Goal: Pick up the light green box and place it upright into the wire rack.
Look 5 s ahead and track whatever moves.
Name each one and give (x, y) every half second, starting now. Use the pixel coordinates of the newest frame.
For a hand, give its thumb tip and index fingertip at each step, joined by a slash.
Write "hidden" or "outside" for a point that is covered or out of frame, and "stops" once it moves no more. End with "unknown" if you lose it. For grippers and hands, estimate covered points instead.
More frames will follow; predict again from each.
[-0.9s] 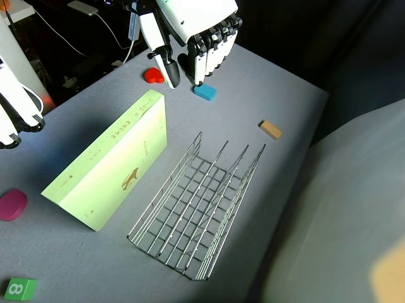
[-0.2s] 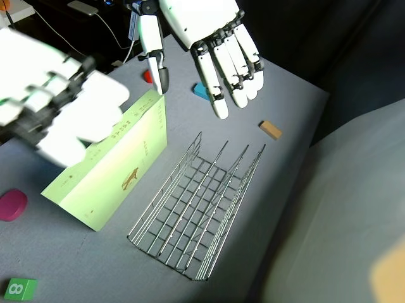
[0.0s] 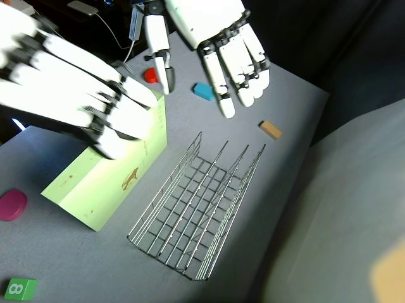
light green box: (112, 159) (112, 159) (112, 159) (112, 159) (112, 159) (112, 158) (103, 149) (113, 154) (147, 152) (162, 155) (170, 163)
left robot hand: (89, 104)/(154, 101) (101, 117)/(176, 115) (104, 123)/(180, 131) (108, 126)/(177, 139) (111, 128)/(174, 146) (114, 131)/(155, 142) (107, 122)/(149, 133) (111, 113)/(166, 122) (142, 108)/(210, 107) (157, 116)/(217, 117) (166, 129)/(216, 132)
right robot hand: (168, 92)/(230, 116) (197, 88)/(256, 106) (215, 82)/(272, 98) (219, 80)/(274, 95) (222, 77)/(277, 92) (223, 76)/(277, 91) (222, 76)/(276, 92) (219, 77)/(272, 93) (217, 76)/(270, 94) stops

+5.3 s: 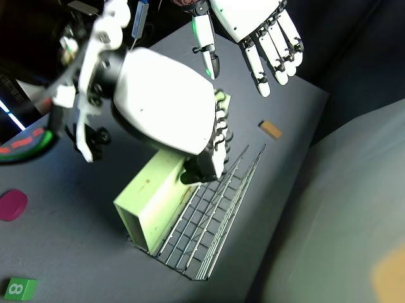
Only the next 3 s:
light green box: (173, 172) (173, 180) (173, 185) (173, 186) (171, 189) stops
left robot hand: (170, 139)/(216, 140) (170, 151)/(212, 156) (171, 158)/(209, 165) (168, 159)/(213, 167) (159, 159)/(221, 166) (132, 153)/(206, 155) (66, 148)/(128, 143)
right robot hand: (214, 78)/(266, 95) (213, 78)/(265, 95) (210, 78)/(262, 96) (201, 79)/(253, 98) (189, 82)/(241, 104) (175, 85)/(229, 110) (161, 89)/(216, 116)

